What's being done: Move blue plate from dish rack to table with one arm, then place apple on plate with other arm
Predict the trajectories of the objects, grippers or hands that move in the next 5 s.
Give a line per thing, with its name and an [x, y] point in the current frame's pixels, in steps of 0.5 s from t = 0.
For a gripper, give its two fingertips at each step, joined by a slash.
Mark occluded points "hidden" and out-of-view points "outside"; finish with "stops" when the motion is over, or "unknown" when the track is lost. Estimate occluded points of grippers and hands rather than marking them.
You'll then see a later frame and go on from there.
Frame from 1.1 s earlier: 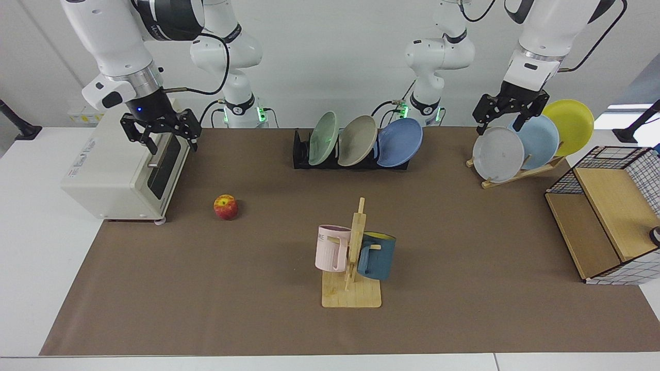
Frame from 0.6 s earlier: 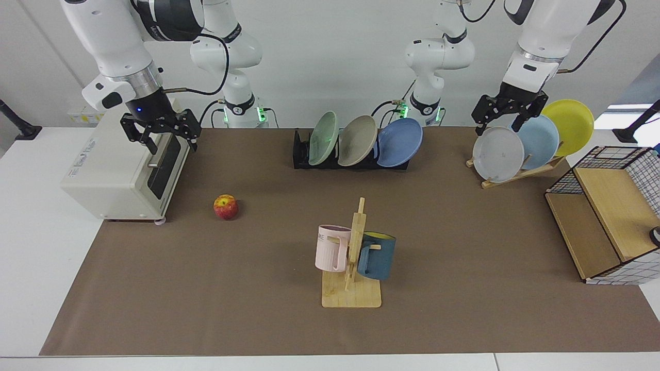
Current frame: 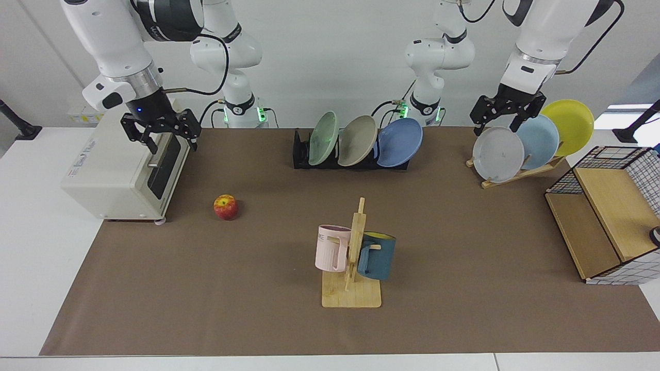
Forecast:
red apple: [226, 207] [226, 207] [226, 207] [226, 207] [226, 207] [226, 207] [226, 207] [226, 207] [215, 190] [207, 171] [204, 163]
blue plate: [398, 142] [398, 142] [398, 142] [398, 142] [398, 142] [402, 142] [403, 151] [385, 179] [358, 189] [346, 194] [345, 196]
robot's left gripper: [478, 135]/[512, 131] [448, 137]/[481, 131] [414, 137]/[442, 128] [409, 142]/[435, 134] [415, 141]/[427, 138] [418, 129]/[419, 128] [439, 124]/[441, 122] [419, 165]/[421, 164] [380, 181]/[381, 180] [370, 187]/[371, 186] [373, 193]/[386, 190]
robot's right gripper: [158, 153]/[195, 151] [162, 153]/[198, 151] [179, 167]/[213, 164] [203, 194]/[232, 191] [207, 204]/[236, 202] [214, 211]/[242, 209] [216, 214]/[242, 212] [219, 216]/[239, 214] [208, 201]/[231, 198] [197, 173]/[222, 170] [196, 172]/[221, 169]

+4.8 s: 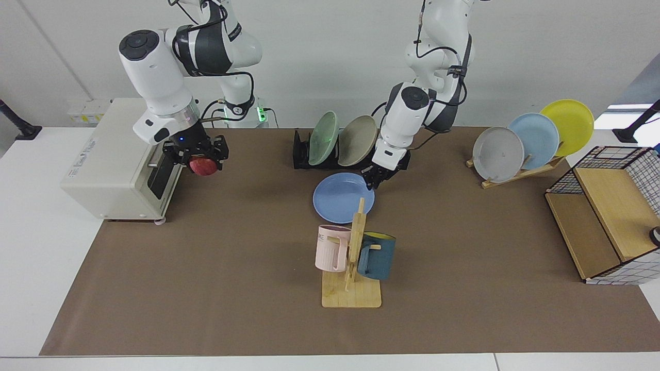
red apple: [203, 163] [207, 163] [253, 160] [320, 163] [344, 178] [348, 188] stops
robot's left gripper: [369, 189]/[373, 188] [389, 191]/[415, 185] [438, 159]/[469, 154] [477, 134]/[510, 130] stops
robot's right gripper: [196, 172]/[221, 170] [198, 172]/[222, 169] [245, 167]/[269, 167] [310, 168]/[331, 171] [334, 183]/[354, 187] [340, 193]/[359, 197] [333, 196]/[357, 201] [326, 185]/[355, 189] [270, 177]/[302, 176] [188, 185]/[222, 181] [171, 172]/[206, 168]

